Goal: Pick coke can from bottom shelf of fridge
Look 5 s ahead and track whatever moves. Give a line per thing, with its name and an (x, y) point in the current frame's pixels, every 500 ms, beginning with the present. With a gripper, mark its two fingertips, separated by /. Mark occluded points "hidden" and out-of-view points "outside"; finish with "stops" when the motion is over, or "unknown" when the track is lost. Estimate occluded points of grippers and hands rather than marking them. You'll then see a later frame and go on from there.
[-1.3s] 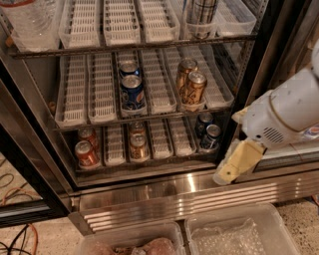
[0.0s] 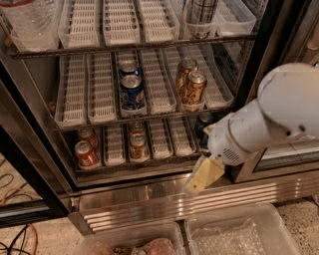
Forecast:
robot gripper with yellow fingers: (188, 192)/(204, 130) (163, 210)/(185, 152) (148, 213)/(173, 158) (142, 213)/(170, 159) (124, 215)/(155, 163) (98, 216)/(134, 166) (88, 211)/(127, 163) (83, 208)/(123, 159) (76, 204)/(116, 158) (70, 198)/(111, 156) (71, 191)/(114, 152)

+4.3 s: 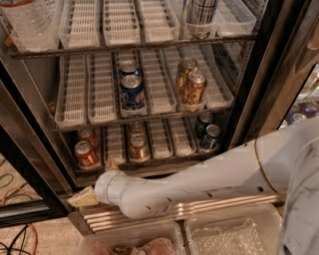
robot gripper with yellow fingers: (70, 202)/(111, 158) (70, 193)/(113, 153) (73, 187)/(116, 151) (72, 188)/(115, 153) (69, 187)/(110, 151) (66, 183)/(105, 146) (67, 181)/(105, 144) (69, 178)/(108, 143) (67, 176)/(108, 144) (64, 175)/(106, 144) (64, 173)/(101, 146)

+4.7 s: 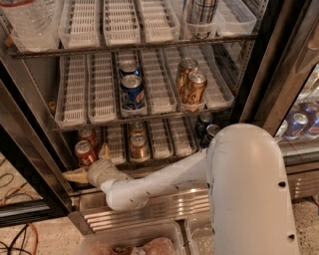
red coke can: (87, 154) (86, 154) (85, 155) (85, 155) (88, 155) (86, 154) (81, 151) (79, 152) (89, 161) (97, 166) (105, 170)
red coke can: (89, 140) (89, 140) (89, 140) (89, 140) (89, 140) (89, 140) (89, 140) (88, 144) (87, 154) stops
robot gripper with yellow fingers: (63, 174)/(105, 143) (64, 173)/(99, 147) (65, 172)/(96, 148) (69, 170)/(96, 148) (78, 163)/(98, 148) (77, 162)/(97, 148) (73, 162)/(91, 145) (73, 165)/(89, 145) (84, 176)/(99, 153) (93, 180)/(106, 157) (102, 185)/(114, 162)

